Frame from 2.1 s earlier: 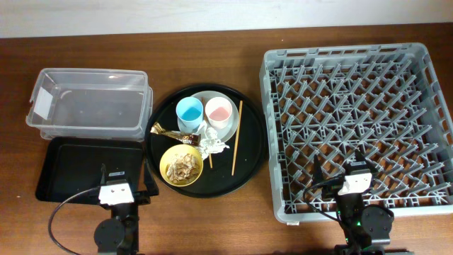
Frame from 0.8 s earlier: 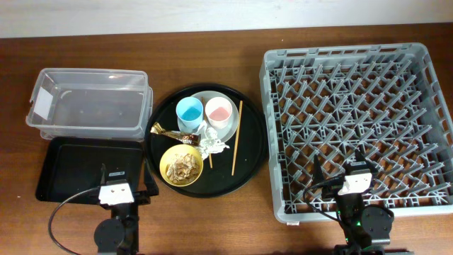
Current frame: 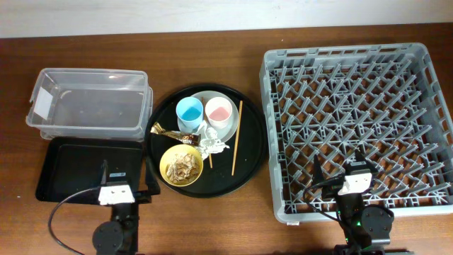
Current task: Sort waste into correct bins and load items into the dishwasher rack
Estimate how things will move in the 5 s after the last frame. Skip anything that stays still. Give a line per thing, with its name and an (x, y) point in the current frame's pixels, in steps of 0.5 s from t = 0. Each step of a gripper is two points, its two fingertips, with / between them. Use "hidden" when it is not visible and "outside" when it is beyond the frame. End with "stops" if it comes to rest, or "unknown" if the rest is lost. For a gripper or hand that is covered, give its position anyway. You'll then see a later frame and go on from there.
robot's left gripper: (108, 161)/(147, 158) (101, 146)/(148, 150) (126, 141)/(164, 136) (149, 142)/(170, 133) (157, 145)/(175, 131) (170, 144)/(183, 132) (174, 142)/(174, 141) (160, 141)/(174, 127) (165, 149)/(177, 136) (163, 145)/(175, 132) (167, 142)/(172, 136)

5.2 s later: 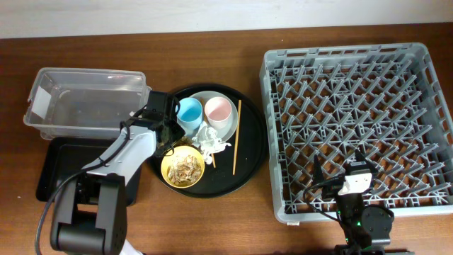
gold snack wrapper: (176, 140) (153, 134) (119, 126) (108, 123) (110, 123) hidden (110, 123) stops
crumpled white napkin: (210, 142) (210, 142) (209, 142) (209, 142) (209, 142) (209, 142) hidden hidden (125, 105) (125, 109) (123, 111)
robot's left gripper: (164, 145)/(175, 133) (163, 124)/(163, 124) (92, 121)/(92, 121) (82, 109)/(86, 103) (140, 98)/(147, 92) (169, 113)/(181, 109) (198, 146)/(221, 147) (209, 144)/(215, 145) (169, 107)/(169, 107) (102, 99)/(111, 93) (180, 153)/(182, 153)

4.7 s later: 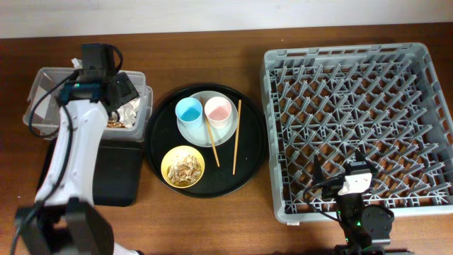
yellow bowl: (183, 166) (183, 166) (183, 166) (183, 166) (183, 166) (163, 162) (119, 152) (94, 147) (98, 146) (130, 152) (176, 162)
beige food scraps: (184, 170) (184, 170) hidden hidden hidden hidden (116, 166) (95, 175) stops
robot's left gripper: (100, 105)/(125, 91) (204, 176)/(211, 176) (199, 168)/(208, 169) (201, 173)/(204, 173) (203, 174)/(204, 174) (199, 165)/(199, 165) (110, 135)/(110, 135) (81, 139)/(81, 139) (75, 144)/(75, 144) (160, 145)/(160, 145) (197, 166)/(197, 166)

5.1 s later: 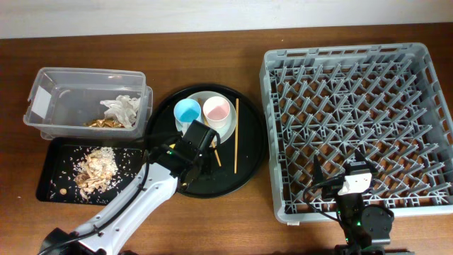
wooden chopstick: (210, 132) (210, 132) (210, 132) (210, 132) (210, 132) hidden hidden (201, 114) (284, 106) (305, 116) (303, 126)
robot's left gripper: (196, 165)/(196, 165) (182, 158)/(203, 158) (107, 113)/(147, 97) stops
robot's right gripper: (317, 156)/(354, 151) (317, 156)/(354, 151) (311, 156)/(348, 146) (293, 117)/(321, 111) (214, 160)/(225, 155) (213, 156)/(224, 152) (218, 163)/(222, 161) (218, 154)/(218, 154) (314, 135)/(314, 135) (307, 143)/(316, 142) (227, 148)/(254, 143)

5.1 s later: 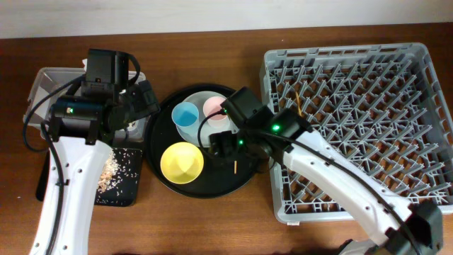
wooden chopstick: (236, 136) (236, 136) (239, 130) (253, 124) (281, 129) (295, 133) stops
pink cup: (217, 112) (217, 112) (217, 112) (217, 112) (217, 112) (217, 112) (217, 112) (217, 112) hidden (242, 77) (268, 74)
robot's right gripper: (211, 153)/(242, 148) (234, 156)/(239, 155) (238, 156)/(238, 156) (276, 130)/(276, 130) (309, 140)/(309, 140) (300, 147)/(316, 146) (213, 106)/(221, 99) (206, 123)/(209, 118) (211, 121)/(211, 121) (267, 60)/(267, 60) (272, 71)/(272, 71)

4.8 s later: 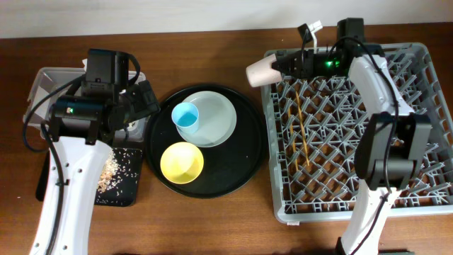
pink cup: (263, 72) (275, 76) (269, 71) (276, 71) hidden hidden (282, 90) stops
blue cup: (185, 117) (185, 117) (185, 117) (185, 117) (185, 117) (185, 117) hidden hidden (274, 101) (281, 97) (286, 94)
robot's left gripper: (107, 113)/(147, 97) (107, 113)/(147, 97) (107, 113)/(147, 97) (107, 113)/(147, 97) (107, 113)/(147, 97) (107, 113)/(147, 97) (45, 142)/(79, 112) (40, 145)/(73, 114) stops
robot's right gripper: (273, 66)/(273, 66) (287, 77)/(287, 77) (281, 75)/(281, 75) (276, 84)/(276, 84) (281, 100)/(284, 101) (251, 107)/(261, 100) (166, 139)/(176, 128) (179, 129)/(180, 128) (267, 91)/(267, 91) (274, 111)/(274, 111) (291, 127)/(292, 127)

